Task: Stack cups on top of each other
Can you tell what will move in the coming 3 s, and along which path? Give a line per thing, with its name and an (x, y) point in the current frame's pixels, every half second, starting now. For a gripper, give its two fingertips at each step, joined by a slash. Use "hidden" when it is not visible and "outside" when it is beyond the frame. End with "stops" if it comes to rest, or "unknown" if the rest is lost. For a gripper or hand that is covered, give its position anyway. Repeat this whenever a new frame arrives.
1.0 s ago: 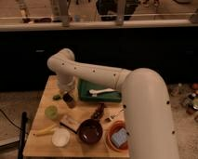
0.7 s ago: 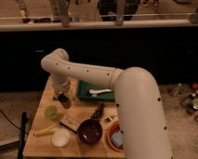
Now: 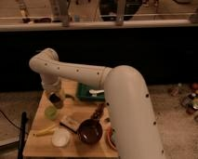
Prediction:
dark translucent cup: (56, 101) (52, 102) (48, 105) (49, 107) (50, 109) (51, 111) (52, 112)
robot's right gripper: (56, 102)/(55, 102) (52, 103)/(50, 103) (48, 106)/(47, 106) (49, 108)/(47, 108) (57, 109)/(45, 109) (63, 109)/(40, 108) (62, 108)/(40, 107)

